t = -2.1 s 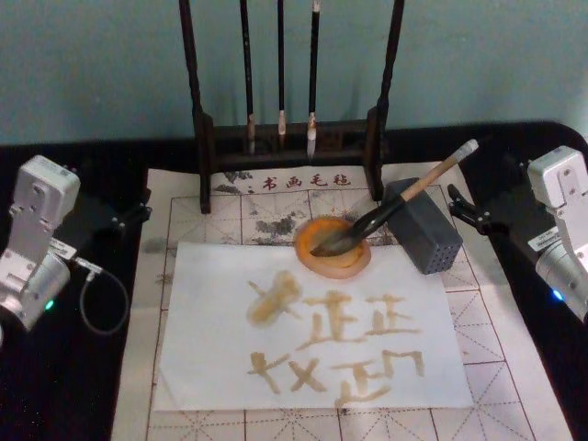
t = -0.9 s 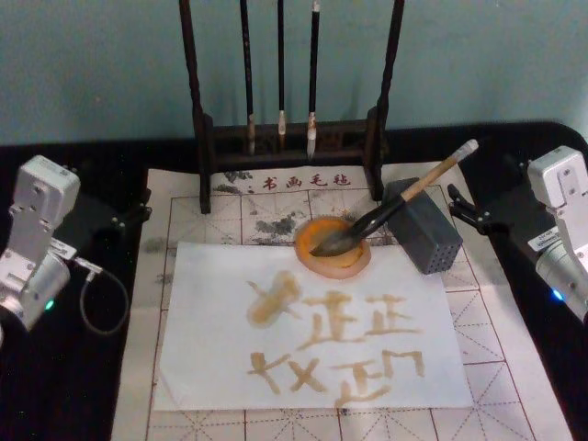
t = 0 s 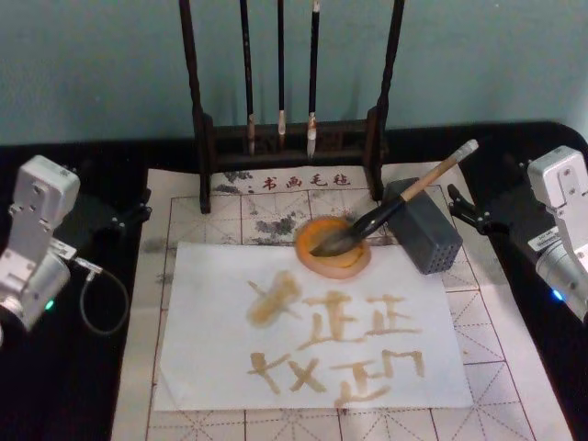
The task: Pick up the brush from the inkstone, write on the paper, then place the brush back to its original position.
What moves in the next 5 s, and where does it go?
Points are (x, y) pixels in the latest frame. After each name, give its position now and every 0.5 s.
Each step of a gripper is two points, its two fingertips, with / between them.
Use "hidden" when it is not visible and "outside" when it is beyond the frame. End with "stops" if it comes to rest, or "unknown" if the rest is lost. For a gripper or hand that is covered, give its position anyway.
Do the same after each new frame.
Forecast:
robot's right gripper: (452, 187)/(506, 157) (453, 188)/(506, 158) (452, 191)/(504, 170) (452, 181)/(494, 188) (447, 165)/(475, 191) (435, 150)/(461, 180) (432, 137)/(457, 168) (428, 137)/(452, 167) (423, 140)/(448, 169) (422, 142)/(447, 170) (425, 146)/(442, 165)

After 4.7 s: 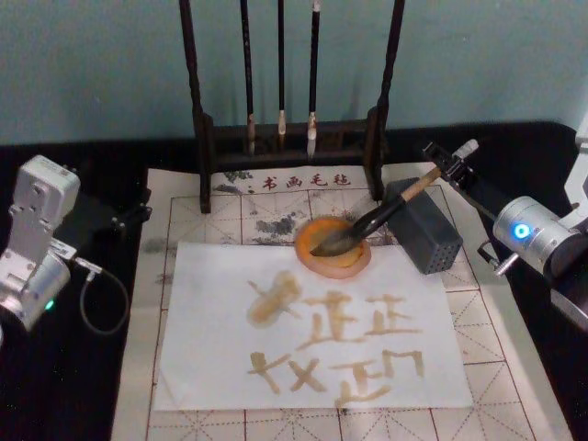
large calligraphy brush: (388, 209) (388, 207) (388, 205) (388, 203) (395, 184) (407, 192) (423, 225) (435, 254) (440, 271) (441, 284) (437, 292)
robot's right gripper: (422, 143)/(446, 169) (427, 149)/(441, 163) (433, 154)/(438, 160) (433, 147)/(438, 153) (434, 114)/(439, 117) (435, 117)/(442, 114) (444, 163)/(449, 155) (453, 196)/(457, 186) (452, 221)/(454, 209) (450, 241)/(451, 228) (443, 255)/(444, 241)

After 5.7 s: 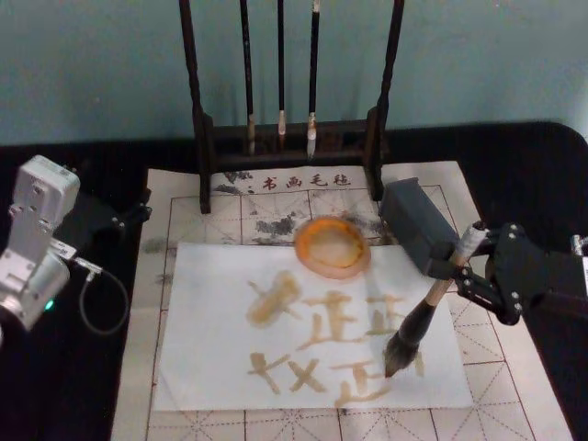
large calligraphy brush: (431, 304) (435, 306) (440, 307) (449, 306) (456, 306) (463, 303) (464, 283) (451, 232) (433, 186) (419, 161) (405, 162)
robot's right gripper: (435, 263)/(436, 249) (437, 267)/(439, 253) (444, 266)/(445, 252) (455, 266)/(456, 252) (461, 265)/(463, 252) (469, 267)/(470, 253) (479, 242)/(481, 228) (474, 172)/(478, 161) (463, 119)/(468, 114) (456, 91)/(462, 92) (445, 96)/(450, 100)

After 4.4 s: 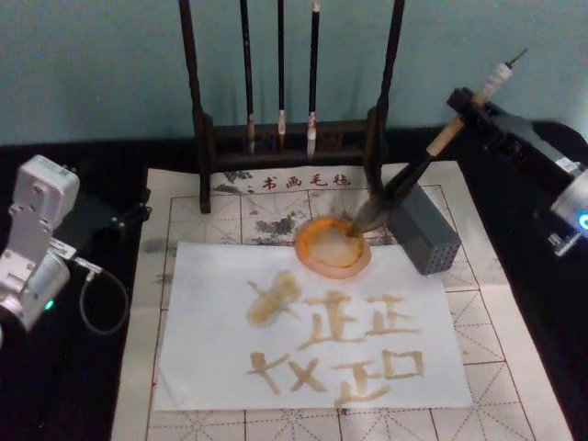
large calligraphy brush: (423, 162) (406, 160) (401, 170) (396, 180) (391, 190) (388, 195) (386, 199) (386, 202) stops
robot's right gripper: (458, 94)/(463, 94) (447, 94)/(452, 98) (438, 109)/(442, 114) (434, 125)/(439, 130) (434, 133)/(438, 138) (431, 139)/(435, 144) (430, 143)/(434, 149) (430, 147)/(435, 152) (430, 148)/(435, 154) (428, 146)/(436, 154) (422, 139)/(440, 159)

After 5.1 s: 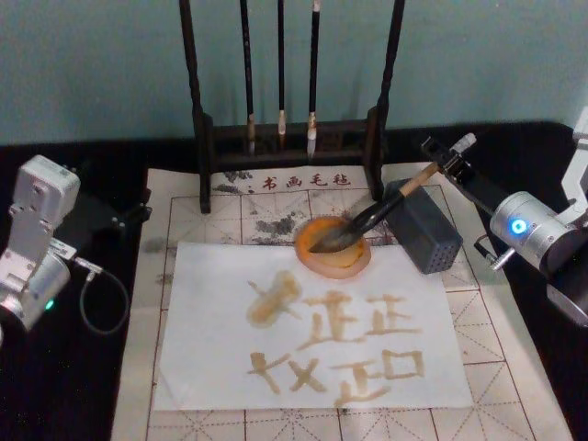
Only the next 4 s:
robot's right gripper: (421, 138)/(441, 160) (419, 135)/(444, 163) (428, 143)/(452, 171) (444, 171)/(474, 188) (432, 205)/(479, 192) (425, 221)/(474, 197) stops

